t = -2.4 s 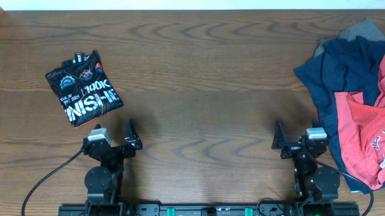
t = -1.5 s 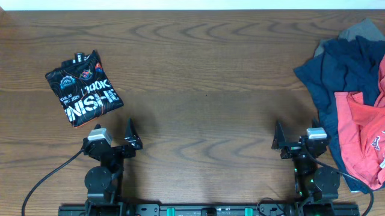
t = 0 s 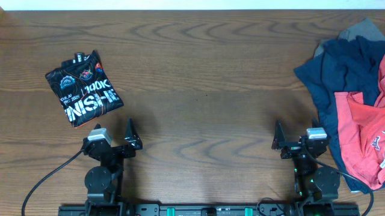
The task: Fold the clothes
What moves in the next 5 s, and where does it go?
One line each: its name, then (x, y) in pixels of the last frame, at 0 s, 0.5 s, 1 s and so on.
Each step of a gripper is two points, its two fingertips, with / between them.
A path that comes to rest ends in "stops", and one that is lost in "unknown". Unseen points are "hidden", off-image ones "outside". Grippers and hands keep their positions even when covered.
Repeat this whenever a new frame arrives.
red printed T-shirt: (364, 133) (364, 133) (364, 133) (364, 133) (364, 133) (364, 133) (364, 133) (364, 130) (354, 106) (312, 100) (278, 100)
navy blue garment: (349, 99) (349, 99) (349, 99) (349, 99) (349, 99) (349, 99) (349, 99) (349, 99) (349, 99) (346, 102) (339, 105)
gray garment: (355, 41) (355, 41) (355, 41) (355, 41) (355, 41) (355, 41) (355, 41) (355, 41) (355, 41) (319, 45) (289, 50)
robot's left gripper: (100, 126)/(130, 120) (100, 126)/(130, 120) (111, 131)/(139, 127) (108, 129)/(139, 124) stops
robot's right gripper: (278, 122)/(311, 119) (278, 122)/(311, 119) (277, 124)/(309, 123) (290, 117)/(323, 122) (315, 128)/(346, 143) (336, 141)/(356, 155) (348, 146)/(354, 151) (346, 147)/(346, 147) (316, 98)/(316, 98) (244, 95)/(244, 95) (186, 103)/(186, 103)

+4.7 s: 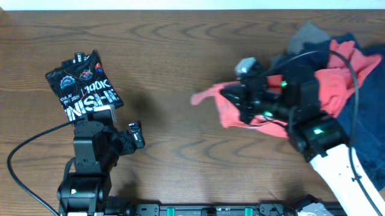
red printed T-shirt: (296, 97) (266, 103) (263, 104) (266, 104) (268, 103) (259, 100) (241, 94) (223, 88) (218, 91) (215, 94) (212, 94)
navy blue garment: (345, 103) (334, 107) (334, 107) (334, 107) (334, 107) (336, 107) (339, 107) (342, 107) (355, 111) (357, 113) (357, 113)
gray garment: (304, 47) (279, 53) (279, 53) (279, 53) (279, 53) (285, 52) (296, 50) (307, 48) (345, 57) (355, 60) (355, 60)
robot's left gripper: (109, 128)/(139, 122) (109, 128)/(139, 122) (113, 119)/(142, 111) (162, 126)/(185, 119) (196, 125)/(197, 125) (157, 65)/(158, 65) (120, 67)/(121, 67) (125, 77)/(126, 77) (123, 68)/(124, 67) (104, 48)/(116, 43) (145, 99)/(168, 90)
robot's right gripper: (220, 90)/(220, 90) (177, 110)/(180, 105) (241, 94)/(273, 89) (290, 108)/(323, 118) (298, 113)/(332, 125) (285, 116)/(308, 120) (264, 105)/(267, 105) (297, 100)/(300, 101) (343, 101)/(353, 109) (295, 76)/(312, 81) (287, 89)/(306, 93)

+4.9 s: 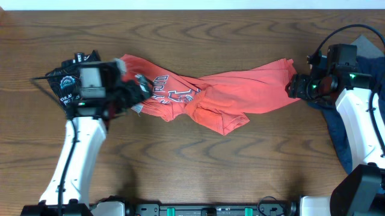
red printed T-shirt: (213, 94) (207, 94) (205, 95) (177, 119) (176, 122) (176, 122) (179, 119) (182, 115) stops
robot's left gripper: (132, 95)/(155, 85) (185, 114)/(207, 107) (202, 128)/(203, 128) (142, 126)/(143, 126) (141, 133)/(141, 132) stops
robot's right gripper: (287, 88)/(305, 92) (288, 91)/(306, 95) (289, 92)/(308, 96) (280, 104)/(299, 109) (241, 131)/(256, 130) (225, 143)/(237, 141) (229, 139)/(229, 139) (243, 54)/(250, 55) (244, 114)/(263, 117) (238, 131)/(251, 134) (241, 126)/(244, 127)

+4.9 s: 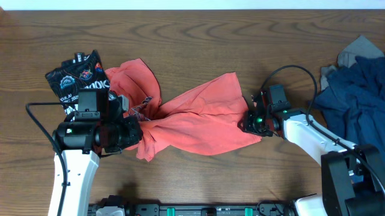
red printed T-shirt: (183, 114) (186, 109) (189, 104) (201, 108) (201, 108) (201, 108) (204, 104) (206, 100) (210, 98) (221, 102) (232, 107)
robot's left gripper: (141, 133)/(142, 133) (140, 133)/(140, 133) (138, 134)/(139, 134) (131, 152)/(146, 146) (152, 147)/(169, 146) (160, 155)/(169, 154) (173, 162)/(184, 161) (171, 142)/(171, 142) (126, 92)/(127, 91) (106, 82)/(107, 82) (136, 86)/(137, 86)
robot's right gripper: (239, 125)/(245, 127) (247, 122)/(247, 122) (309, 76)/(309, 76) (335, 97)/(335, 97) (336, 97)/(336, 97) (336, 98)/(336, 98) (336, 98)/(336, 98) (332, 100)/(332, 100) (343, 95)/(343, 95) (372, 85)/(372, 85) (352, 87)/(352, 87)

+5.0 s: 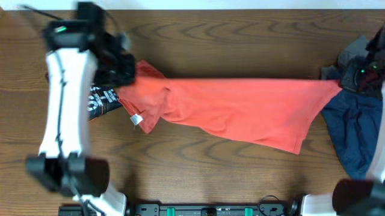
red printed T-shirt: (232, 107) (230, 110) (229, 111) (229, 112) (229, 112) (231, 110) (234, 107) (233, 105) (228, 98) (224, 92) (236, 100)
robot's left gripper: (136, 86)/(137, 86) (209, 110)/(211, 111) (183, 107)/(198, 109) (172, 118)/(188, 118) (179, 113)/(181, 113) (193, 80)/(193, 80) (174, 91)/(197, 89) (180, 108)/(195, 108) (186, 109)/(187, 109) (107, 50)/(107, 50) (94, 78)/(96, 78)
robot's right gripper: (352, 87)/(352, 87) (358, 96)/(358, 96) (358, 96)/(358, 96) (358, 96)/(358, 96) (358, 95)/(358, 95) (358, 95)/(358, 95) (357, 95)/(357, 95) (356, 96)/(356, 96) (352, 95)/(352, 95) (354, 78)/(354, 78) outside

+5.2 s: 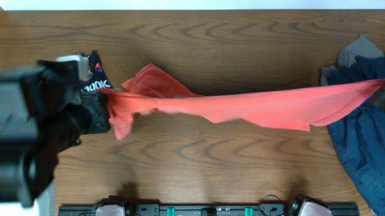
red printed T-shirt: (241, 103) (236, 115) stops
robot's left gripper: (106, 97)/(107, 97) (155, 92)/(155, 92) (155, 89)/(181, 87) (175, 113)/(189, 116) (172, 103)/(186, 104) (191, 101)/(191, 101) (182, 77)/(206, 76) (174, 92)/(200, 96) (178, 92)/(197, 96) (186, 90)/(193, 92) (188, 92)/(189, 92)
robot's right gripper: outside (369, 92)/(369, 92) (362, 93)/(362, 93) stops

